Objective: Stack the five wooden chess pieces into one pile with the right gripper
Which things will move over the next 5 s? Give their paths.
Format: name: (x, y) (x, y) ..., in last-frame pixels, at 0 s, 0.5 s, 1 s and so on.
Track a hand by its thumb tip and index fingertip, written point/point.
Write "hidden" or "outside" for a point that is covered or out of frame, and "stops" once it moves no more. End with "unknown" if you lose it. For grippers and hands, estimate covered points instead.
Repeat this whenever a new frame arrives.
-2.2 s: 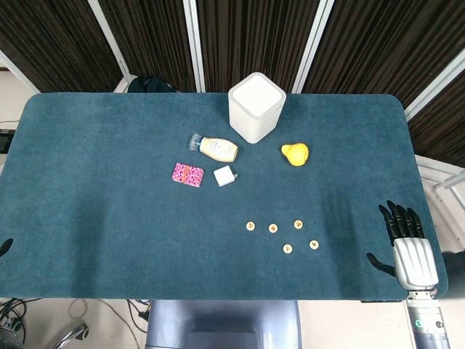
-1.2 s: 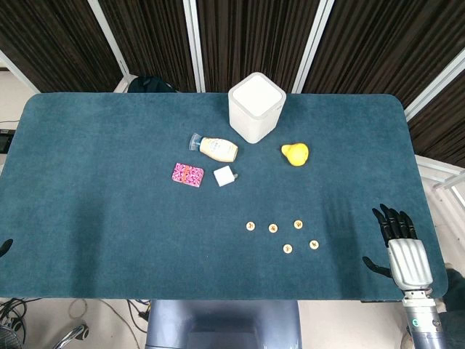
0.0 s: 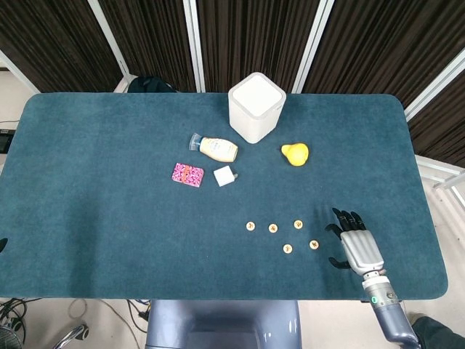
round wooden chess piece: (314, 244) (314, 244) (314, 244) (314, 244) (312, 245) (308, 243) (294, 234) (278, 227) (272, 228) stops
right robot hand: (330, 259)/(326, 229) (321, 254)/(318, 234) (318, 252)/(316, 236) (317, 252)/(315, 238) (315, 251)/(313, 239) (311, 249)/(309, 237) (296, 240)/(294, 229) (281, 233)/(278, 221) (276, 233)/(272, 222) stops

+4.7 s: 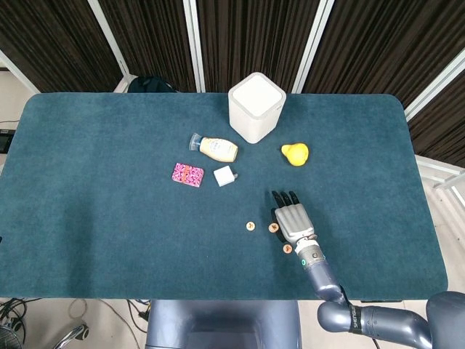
round wooden chess piece: (251, 226) (251, 226) (251, 226) (251, 226) (251, 226) (251, 226) (251, 226) (251, 226) (248, 227) (255, 223) (269, 224)
right robot hand: (277, 233)/(274, 222) (277, 233)/(273, 222) (275, 234)/(270, 220) (268, 236)/(262, 218) (259, 236)/(254, 219) (255, 234)/(249, 219) (252, 234)/(246, 219) (252, 232)/(248, 220) (251, 233)/(247, 221) (258, 229)/(255, 217) (272, 230)/(269, 218)

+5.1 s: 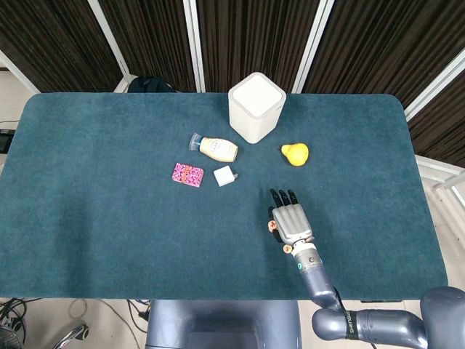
right robot hand: (275, 230)/(272, 219) (277, 233)/(273, 222) (277, 233)/(273, 222) (276, 233)/(273, 221) (276, 233)/(272, 221) (286, 236)/(281, 220) (300, 239)/(295, 219) (305, 229)/(302, 210) (303, 230)/(300, 214) (300, 230)/(298, 217) (299, 231)/(297, 219)

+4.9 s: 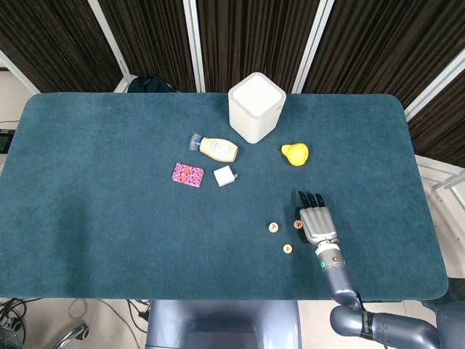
round wooden chess piece: (298, 225) (297, 225) (288, 227) (277, 229) (273, 227) stops
right robot hand: (299, 230)/(297, 219) (299, 231)/(296, 220) (289, 233)/(286, 221) (279, 235)/(275, 223) (276, 233)/(272, 221) stops

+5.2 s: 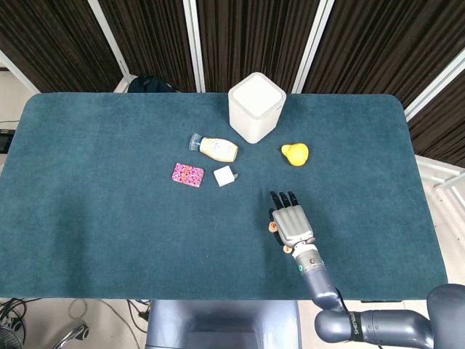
round wooden chess piece: (288, 249) (288, 249) (288, 249) (288, 249) (288, 249) (288, 249) (288, 249) (288, 249) (287, 250) (286, 243) (280, 230)
right robot hand: (276, 233)/(272, 220) (278, 235)/(273, 219) (288, 247)/(281, 224) (292, 259)/(285, 237) (292, 257)/(287, 239) (291, 256)/(287, 241) (290, 255)/(288, 242) (290, 255)/(287, 244) (289, 256)/(286, 244) (288, 249)/(285, 238) (283, 236)/(280, 224)

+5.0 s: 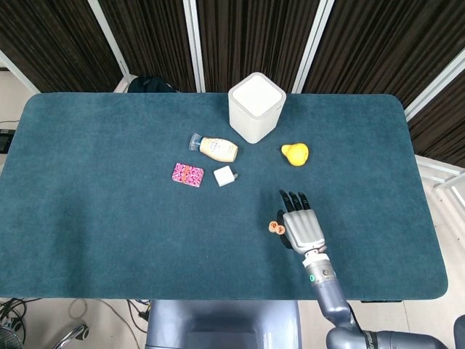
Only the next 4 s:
round wooden chess piece: (280, 230) (267, 228) (270, 225) (272, 224) stops
right robot hand: (283, 236)/(280, 224) (270, 233)/(267, 222) (272, 230)/(270, 219) (275, 230)/(272, 218) (277, 230)/(274, 219) (277, 230)/(274, 219) (277, 231)/(273, 218) (285, 225)/(278, 193) (342, 245)/(344, 204)

